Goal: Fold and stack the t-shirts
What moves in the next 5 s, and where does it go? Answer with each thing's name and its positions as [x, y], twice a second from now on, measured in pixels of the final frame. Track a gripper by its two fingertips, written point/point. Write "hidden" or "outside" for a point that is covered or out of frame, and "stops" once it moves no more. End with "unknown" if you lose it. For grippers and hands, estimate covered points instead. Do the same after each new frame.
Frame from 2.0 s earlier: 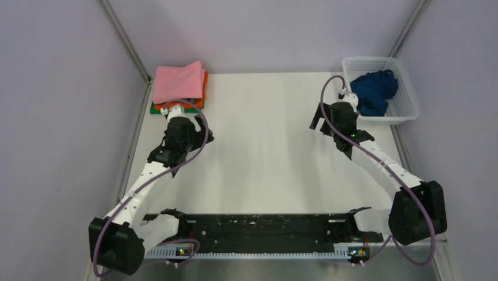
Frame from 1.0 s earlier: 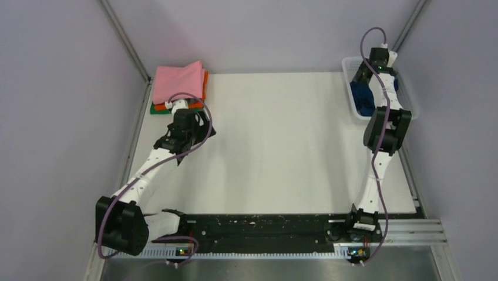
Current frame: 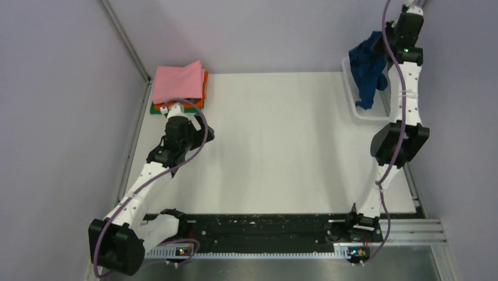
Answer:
dark blue t-shirt with cartoon print: [369, 68] [280, 73] [272, 125] [272, 140] [272, 140] [272, 140] [271, 142] [270, 137] [269, 107] [250, 112] [263, 139]
robot's left gripper: [193, 140]/[212, 131] [181, 145]/[200, 133] [192, 155]/[210, 143] [211, 121]/[229, 113] [238, 111]/[254, 108] [250, 111]/[256, 111] [250, 114]/[250, 114] [241, 107]/[241, 107] [203, 64]/[203, 64] [157, 67]/[157, 67] [198, 57]/[198, 57]
robot's right gripper: [372, 45]/[373, 45] [297, 43]/[297, 43] [293, 144]/[312, 143] [296, 135]/[315, 133] [298, 145]/[317, 146] [298, 148]/[318, 149] [296, 151]/[308, 152] [306, 144]/[306, 144] [335, 87]/[336, 87] [366, 72]/[367, 72] [339, 68]/[339, 67]

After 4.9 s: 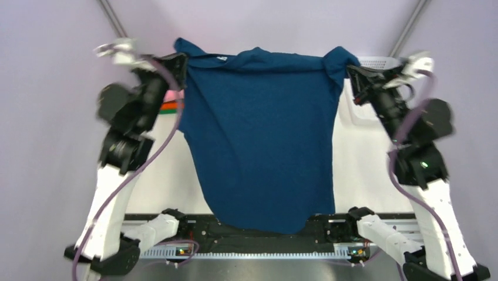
dark blue t-shirt with cartoon print: [262, 134] [267, 167] [266, 166] [266, 166] [274, 154] [283, 135] [282, 135] [282, 135] [282, 135] [280, 136] [276, 139]
robot's left gripper: [186, 52]/[186, 52] [224, 108]/[229, 108] [212, 96]/[232, 92] [225, 117]/[244, 114] [227, 141]/[244, 134] [253, 154]/[270, 146] [238, 135]/[257, 130] [204, 179]/[224, 170] [213, 168]/[220, 162] [215, 171]/[215, 171] [212, 179]/[212, 179]
robot's right gripper: [348, 63]/[349, 63] [315, 115]/[317, 115] [309, 101]/[331, 103] [286, 171]/[305, 172] [284, 133]/[303, 139] [281, 95]/[299, 97] [296, 96]/[317, 98] [308, 147]/[328, 152] [317, 156]/[338, 164] [330, 166]/[348, 179] [334, 175]/[351, 187]

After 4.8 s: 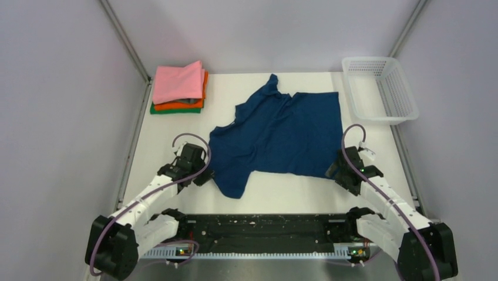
dark blue t-shirt with cartoon print: [277, 138] [275, 140] [274, 141] [273, 143] [270, 135] [267, 120] [262, 129] [255, 154] [259, 172] [263, 171] [265, 163]
robot's left gripper: [213, 176]/[213, 176] [212, 181]/[212, 181] [209, 184]/[209, 184] [209, 184]/[209, 184] [209, 173]/[209, 173] [198, 110]/[198, 110] [154, 71]/[154, 71] [112, 90]/[112, 90] [193, 66]/[193, 66] [209, 100]/[209, 100] [214, 90]/[215, 90]
robot's right gripper: [332, 175]/[349, 187] [335, 174]/[352, 185] [338, 173]/[349, 181] [335, 176]/[345, 182] [341, 176]/[341, 177] [358, 117]/[358, 117] [397, 89]/[397, 89] [418, 105]/[419, 105] [370, 114]/[371, 114] [344, 126]/[344, 126] [340, 111]/[341, 111]

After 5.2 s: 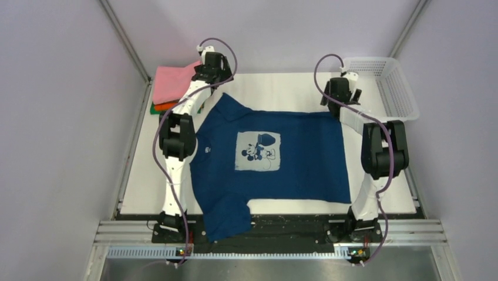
robot's left gripper: [209, 82]/[227, 76] [214, 105]/[230, 97] [224, 121]/[234, 115] [227, 120]/[235, 115] [228, 113]/[235, 108] [233, 112]/[233, 112] [236, 102]/[236, 102] [242, 80]/[258, 76] [231, 77]/[249, 73] [221, 125]/[239, 119] [207, 142]/[226, 136]
robot's right gripper: [330, 100]/[348, 105] [307, 115]/[328, 118] [303, 133]/[323, 136] [303, 136]/[323, 139] [304, 136]/[325, 139] [305, 135]/[326, 138] [307, 136]/[327, 138] [308, 136]/[328, 139] [308, 137]/[329, 139] [308, 139]/[329, 142] [309, 145]/[330, 149]

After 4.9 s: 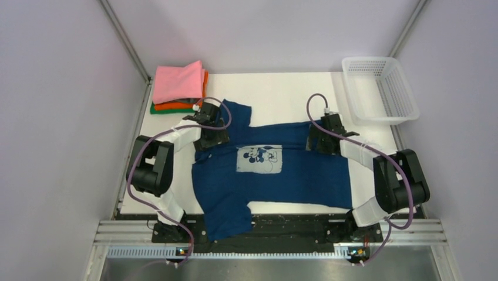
dark blue t-shirt with cartoon print: [265, 168] [265, 167] [265, 166] [265, 165] [266, 153] [268, 141] stops
robot's left gripper: [205, 150]/[225, 143] [218, 122]/[237, 115] [221, 123]/[238, 117] [222, 123]/[239, 116] [223, 98]/[239, 90] [226, 84]/[239, 75] [221, 82]/[240, 75] [225, 186]/[246, 187] [220, 222]/[234, 222] [220, 216]/[229, 216] [225, 210]/[225, 210]
robot's right gripper: [309, 147]/[330, 150] [305, 120]/[326, 124] [302, 101]/[321, 106] [303, 120]/[322, 123] [302, 100]/[320, 105] [303, 90]/[320, 97] [314, 92]/[334, 98] [318, 133]/[340, 139] [323, 152]/[345, 159] [327, 150]/[349, 158] [334, 158]/[355, 168]

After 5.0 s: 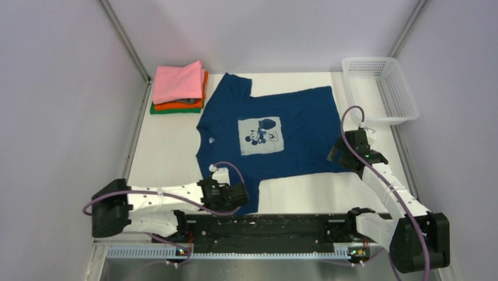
dark blue t-shirt with cartoon print: [268, 140] [268, 140] [268, 140] [268, 140] [267, 144] [267, 144] [269, 136] [270, 130] stops
robot's left gripper: [225, 210]/[225, 210] [224, 207]/[224, 207] [225, 208]/[225, 208] [225, 209]/[225, 209] [223, 214]/[223, 214] [233, 199]/[233, 199] [236, 153]/[236, 153] [227, 123]/[227, 123] [224, 114]/[224, 114] [212, 104]/[232, 98] [224, 137]/[243, 130]
robot's right gripper: [334, 157]/[355, 168] [339, 163]/[354, 174] [339, 161]/[354, 173] [344, 163]/[349, 167] [348, 173]/[348, 173] [344, 180]/[344, 180] [346, 152]/[346, 152] [345, 144]/[346, 145] [343, 137]/[343, 137] [332, 118]/[346, 123] [315, 137]/[332, 142]

